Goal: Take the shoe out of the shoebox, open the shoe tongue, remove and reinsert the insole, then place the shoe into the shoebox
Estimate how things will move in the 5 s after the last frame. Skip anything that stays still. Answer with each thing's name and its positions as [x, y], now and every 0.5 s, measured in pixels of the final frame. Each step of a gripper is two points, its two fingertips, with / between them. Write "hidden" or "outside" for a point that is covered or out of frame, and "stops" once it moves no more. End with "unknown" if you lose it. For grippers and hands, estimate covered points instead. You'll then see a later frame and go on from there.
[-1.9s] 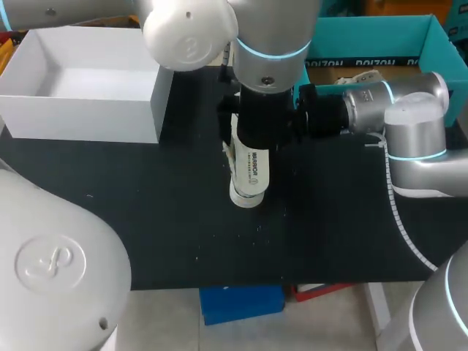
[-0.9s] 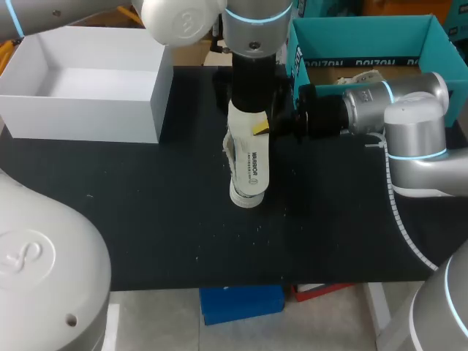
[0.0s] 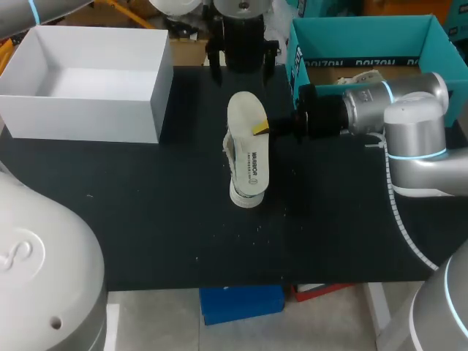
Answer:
robot's left gripper: [264, 82]/[225, 84] [269, 94]/[229, 95] [265, 135]/[223, 139] [261, 170]/[218, 176] [260, 169]/[216, 177] [245, 167]/[206, 178] [236, 168]/[204, 184] [217, 155]/[197, 179] [208, 157]/[205, 183] [213, 143]/[206, 161] [210, 140]/[212, 160]

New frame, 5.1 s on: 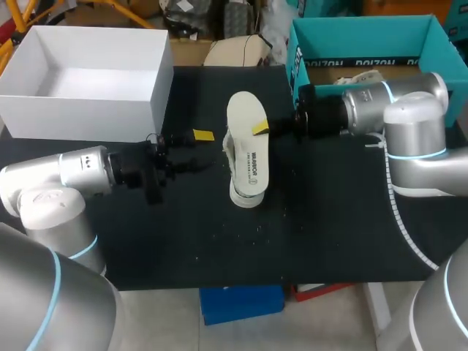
white insole: [249, 143] [249, 143] [249, 143] [246, 148] [238, 157] [219, 184] [211, 193] [211, 199] [211, 205] [216, 205] [225, 193]
robot's left gripper: [213, 139]/[215, 159] [234, 141]/[235, 154] [250, 142]/[250, 151] [253, 145]/[253, 147] [241, 158]/[241, 160] [222, 185]/[222, 186] [215, 194]/[214, 196] [216, 197]/[215, 199] [216, 208]/[216, 210] [218, 206]/[217, 208] [230, 195]/[229, 197]
robot's right gripper: [251, 132]/[251, 133] [251, 132]/[251, 133] [251, 132]/[251, 133] [252, 131]/[252, 133] [269, 128]/[276, 145] [295, 137]/[312, 154] [302, 139]/[323, 157] [301, 144]/[324, 157] [305, 160]/[331, 166] [312, 166]/[336, 169] [312, 166]/[337, 169]

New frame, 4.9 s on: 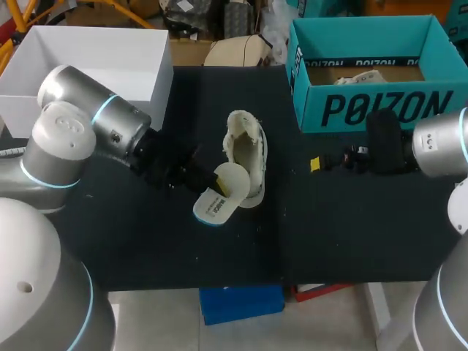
white insole: [223, 194] [232, 189] [237, 182] [243, 176] [244, 174] [246, 171] [247, 167] [247, 165] [250, 159] stops
robot's left gripper: [226, 195]/[225, 197] [235, 191]/[234, 193] [239, 184]/[238, 186] [246, 177]/[244, 178] [247, 170]/[246, 171] [256, 164]/[248, 171] [251, 173]/[240, 183] [247, 178]/[245, 179] [250, 173]/[249, 174] [248, 166]/[247, 167] [251, 173]/[249, 174]

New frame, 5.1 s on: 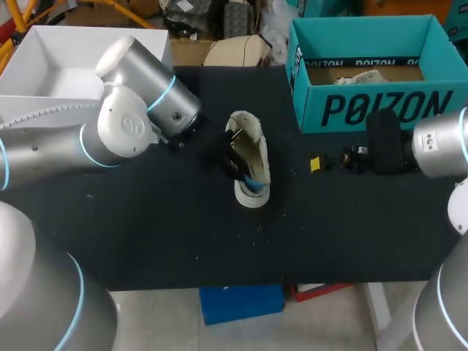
robot's left gripper: [251, 178]/[250, 179] [260, 171]/[242, 186] [254, 172]/[240, 180] [247, 182]/[247, 182] [250, 189]/[250, 189] [252, 191]/[252, 191] [241, 174]/[241, 174] [235, 155]/[221, 161] [235, 137]/[221, 146] [210, 107]/[210, 107] [235, 114]/[235, 114]

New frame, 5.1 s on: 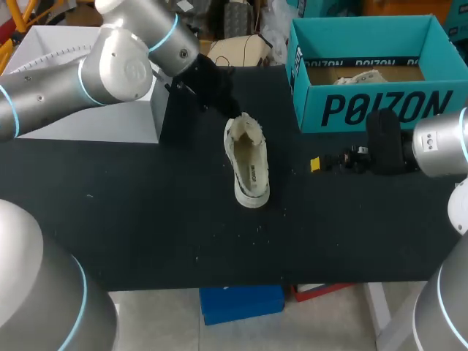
robot's left gripper: [241, 118]/[241, 118] [245, 144]/[245, 144] [238, 137]/[229, 146] [209, 134]/[183, 160] [209, 134]/[183, 160] [209, 134]/[183, 160] [201, 116]/[182, 144] [177, 112]/[167, 141] [173, 116]/[167, 146] stops
robot's right gripper: [312, 166]/[337, 169] [312, 166]/[337, 169] [312, 166]/[337, 169] [312, 166]/[337, 169] [312, 166]/[337, 169] [312, 166]/[337, 169] [312, 166]/[337, 169] [312, 166]/[337, 169] [312, 167]/[337, 167] [279, 149]/[310, 145] [262, 139]/[296, 138]

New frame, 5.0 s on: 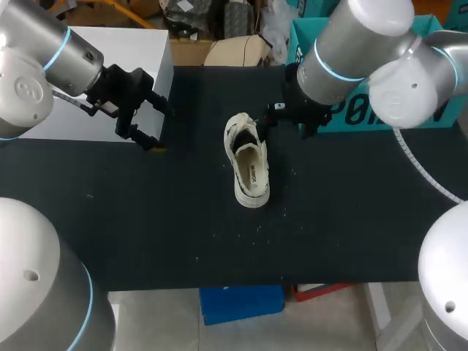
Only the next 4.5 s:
white insole: [249, 163] [249, 163] [249, 163] [250, 163] [253, 157] [258, 145] hidden hidden hidden hidden
black and white canvas shoe: [248, 159] [248, 159] [248, 159] [248, 159] [251, 153] [260, 135] [282, 108] [305, 81] [334, 53] [362, 32]
robot's right gripper: [262, 139]/[296, 138] [259, 139]/[281, 138] [261, 146]/[276, 145] [258, 155]/[270, 154] [261, 157]/[262, 157] [274, 129]/[275, 129] [304, 81]/[305, 81] [308, 70]/[309, 70] [334, 42]/[334, 42] [364, 15]/[364, 14]

